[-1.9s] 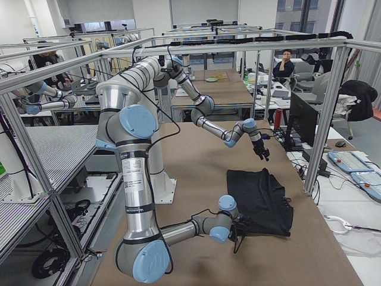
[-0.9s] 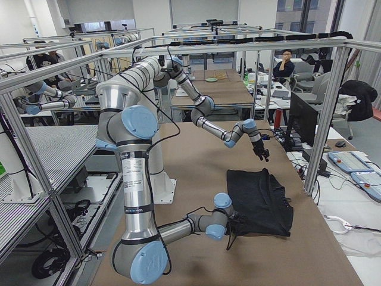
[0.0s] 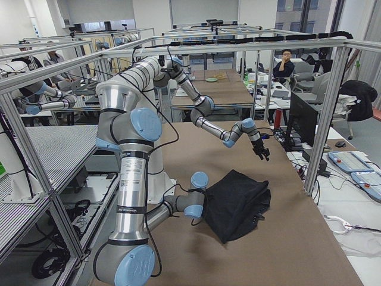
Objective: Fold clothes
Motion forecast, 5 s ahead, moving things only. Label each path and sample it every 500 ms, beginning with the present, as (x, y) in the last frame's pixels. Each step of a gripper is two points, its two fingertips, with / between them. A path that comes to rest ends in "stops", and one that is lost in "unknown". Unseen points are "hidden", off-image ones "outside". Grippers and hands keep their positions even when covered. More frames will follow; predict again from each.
black garment: (234, 205) (221, 207) (209, 208) (209, 208) (209, 208) (209, 208) (218, 203) (230, 196) (234, 196) (237, 196) (238, 196)
left gripper: (199, 208)/(198, 209) (186, 205)/(182, 207) (176, 202)/(169, 206) (199, 201)/(193, 205) (218, 201)/(212, 204) (218, 201)/(212, 205) (219, 201)/(213, 205) (221, 201)/(215, 205) (220, 200)/(214, 204) (219, 199)/(213, 202) (214, 197)/(208, 201)
right gripper: (262, 160)/(268, 160) (256, 161)/(263, 162) (250, 163)/(257, 164) (234, 168)/(240, 169) (221, 173)/(225, 174) (222, 173)/(225, 174) (238, 171)/(239, 172) (257, 168)/(258, 168) (266, 170)/(268, 170) (273, 173)/(276, 173) (272, 171)/(276, 172)

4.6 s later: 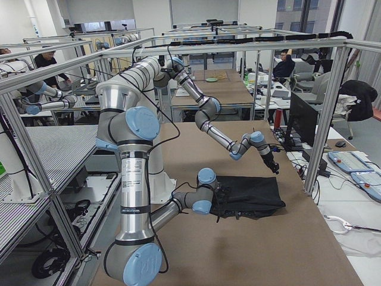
black garment: (238, 196) (238, 196) (238, 196) (238, 196) (238, 196) (238, 196) (238, 196) (238, 196) (236, 197) (233, 198) (230, 199)
left gripper: (219, 198)/(213, 202) (212, 197)/(207, 201) (205, 196)/(201, 199) (203, 195)/(200, 199) (204, 195)/(201, 200) (205, 196)/(202, 200) (205, 198)/(203, 201) (206, 199)/(204, 201) (203, 201)/(201, 203) (198, 203)/(196, 205) (193, 205)/(190, 207)
right gripper: (275, 173)/(278, 173) (270, 170)/(275, 172) (266, 167)/(272, 170) (263, 167)/(271, 170) stops

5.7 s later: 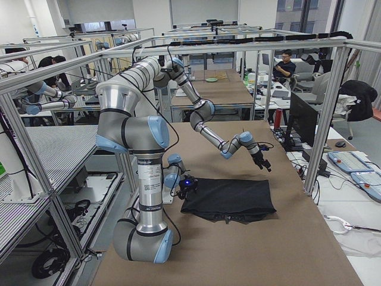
left gripper: (186, 197)/(180, 199) (188, 201)/(182, 204) (190, 206)/(183, 209) (190, 207)/(185, 209) (190, 207)/(186, 208) (189, 206)/(187, 207) stops
right gripper: (261, 169)/(270, 171) (261, 169)/(270, 171) (261, 169)/(270, 172) (261, 169)/(270, 171) (261, 169)/(270, 171) (261, 169)/(270, 171) (248, 168)/(256, 170) (223, 167)/(231, 167) (206, 171)/(212, 171) (193, 179)/(197, 179) (191, 181)/(195, 181)

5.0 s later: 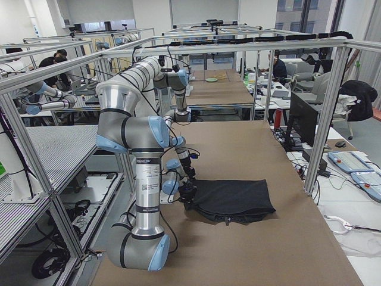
black garment: (229, 200) (229, 200) (230, 200) (234, 200) (239, 199) (243, 199) (246, 199) (250, 199) stops
left gripper: (189, 204)/(187, 205) (189, 204)/(187, 205) (190, 203)/(188, 204) (204, 199)/(202, 199) (217, 194)/(216, 195) (231, 190)/(229, 191) (250, 198)/(246, 201) (269, 207)/(262, 210) (280, 212)/(272, 216) outside outside
right gripper: (191, 181)/(195, 181) (190, 180)/(193, 180) (190, 179)/(192, 179) (204, 172)/(206, 172) (218, 166)/(220, 166) (232, 159)/(234, 159) (244, 162)/(249, 162) (256, 165)/(263, 166) (258, 160)/(267, 160) (248, 143)/(256, 143) (238, 127)/(244, 126)

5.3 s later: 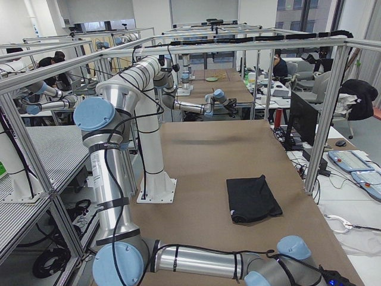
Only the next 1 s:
right gripper: (231, 116)/(236, 114) (228, 112)/(233, 111) (227, 109)/(231, 109)

